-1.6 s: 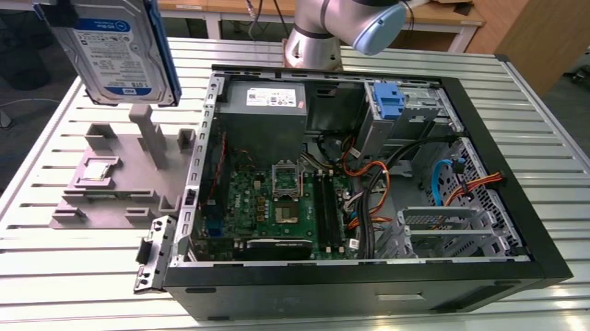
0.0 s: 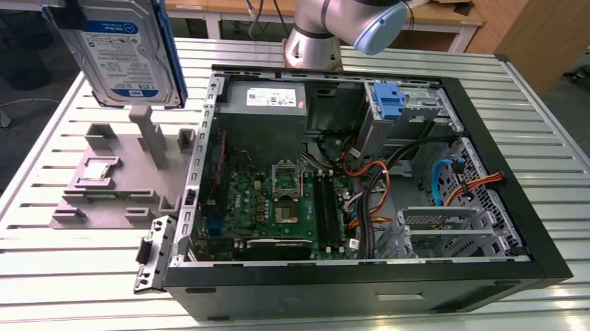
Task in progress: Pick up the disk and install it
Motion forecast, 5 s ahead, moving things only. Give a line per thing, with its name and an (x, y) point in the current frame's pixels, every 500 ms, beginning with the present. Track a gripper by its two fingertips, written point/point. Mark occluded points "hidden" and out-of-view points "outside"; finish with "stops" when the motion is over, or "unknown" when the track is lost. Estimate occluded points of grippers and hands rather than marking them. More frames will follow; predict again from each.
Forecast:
hard disk in blue caddy: (124, 49) (128, 49) (133, 49) (137, 50) (141, 50) (145, 50) (150, 50) (154, 51) (158, 51) (162, 51) (166, 52)
gripper: (86, 15)/(76, 29) (91, 15)/(81, 29) (96, 16)/(87, 30) (101, 16)/(91, 30) (105, 16)/(96, 30) (110, 17)/(101, 30) (114, 17)/(106, 31) (119, 17)/(111, 31) (123, 17)/(115, 31) (128, 18)/(120, 31) (132, 18)/(125, 31)

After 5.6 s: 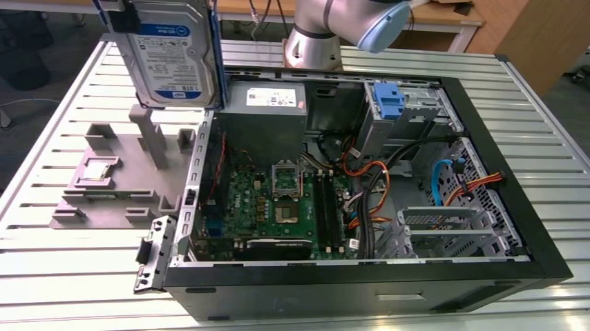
hard disk in blue caddy: (171, 52) (176, 52) (180, 52) (184, 52) (187, 52) (191, 52) (195, 52) (200, 53) (204, 53) (208, 53) (213, 53)
gripper: (137, 18)/(130, 32) (141, 18)/(134, 32) (145, 19)/(138, 32) (150, 19)/(143, 32) (154, 19)/(148, 33) (158, 19)/(152, 33) (163, 19)/(157, 33) (167, 20)/(161, 33) (171, 20)/(166, 34) (175, 20)/(170, 34) (180, 20)/(175, 34)

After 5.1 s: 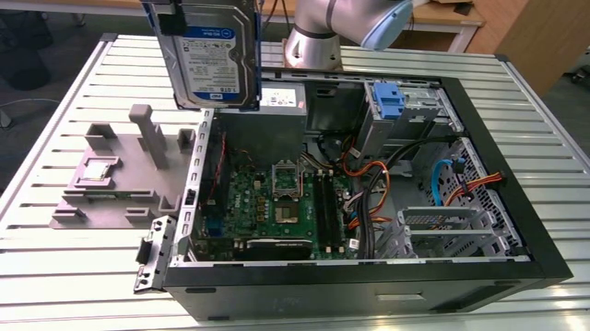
hard disk in blue caddy: (214, 53) (219, 53) (224, 54) (229, 54) (234, 54) (237, 55) (240, 56) (242, 56) (246, 57) (252, 57) (257, 57)
gripper: (181, 20)/(176, 34) (186, 21)/(181, 34) (191, 21)/(187, 35) (196, 22)/(192, 35) (201, 22)/(198, 35) (205, 22)/(201, 36) (208, 23)/(204, 36) (211, 23)/(207, 37) (214, 25)/(210, 38) (220, 25)/(216, 39) (227, 26)/(224, 40)

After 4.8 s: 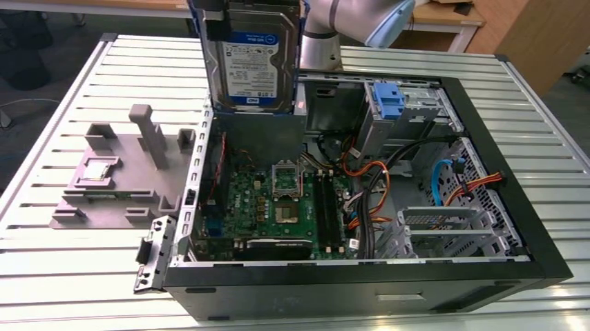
hard disk in blue caddy: (255, 57) (261, 58) (266, 58) (273, 59) (279, 59) (284, 60) (288, 60) stops
gripper: (224, 26)/(221, 39) (231, 26)/(228, 40) (237, 27)/(234, 41) (243, 28)/(241, 41) (249, 28)/(247, 42) (256, 29)/(254, 42) (259, 29)/(258, 43) stops

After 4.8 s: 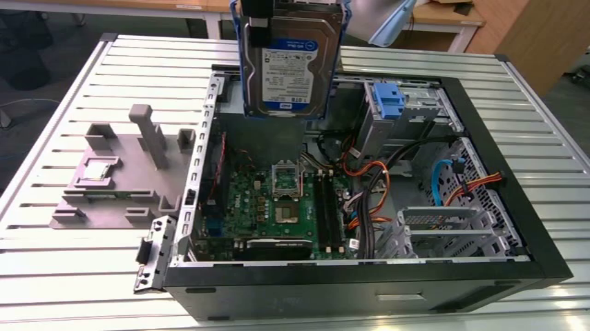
hard disk in blue caddy: (290, 63) (291, 64) (291, 66) (291, 69) (291, 71) (292, 73) (292, 74) (292, 74) (292, 75) (292, 79) (292, 84)
gripper: (262, 32)/(260, 45) (262, 33)/(260, 47) (262, 35)/(260, 49) (262, 37)/(260, 52) (262, 40)/(260, 54) (261, 41)/(260, 56) (262, 42)/(260, 57) (261, 42)/(260, 57) (261, 44)/(260, 59) (261, 48)/(260, 63) (261, 52)/(260, 68)

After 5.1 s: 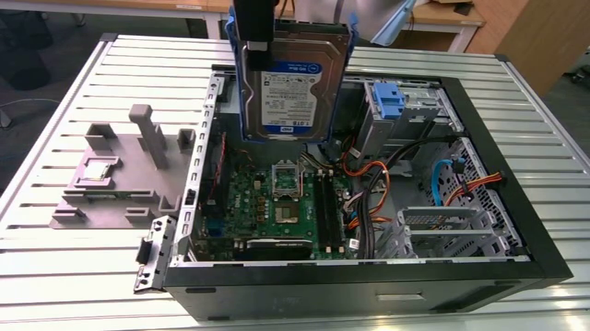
hard disk in blue caddy: (292, 85) (293, 89) (293, 92) (293, 96) (294, 99) (294, 103) (295, 105) (297, 107) (298, 109) (302, 109) (306, 109)
gripper: (261, 53)/(260, 69) (261, 56)/(260, 73) (261, 59)/(260, 76) (261, 62)/(259, 79) (261, 65)/(259, 83) (261, 69)/(259, 87) (261, 73)/(259, 91) (261, 75)/(259, 94) (263, 75)/(261, 94) (268, 76)/(267, 94) (273, 76)/(272, 94)

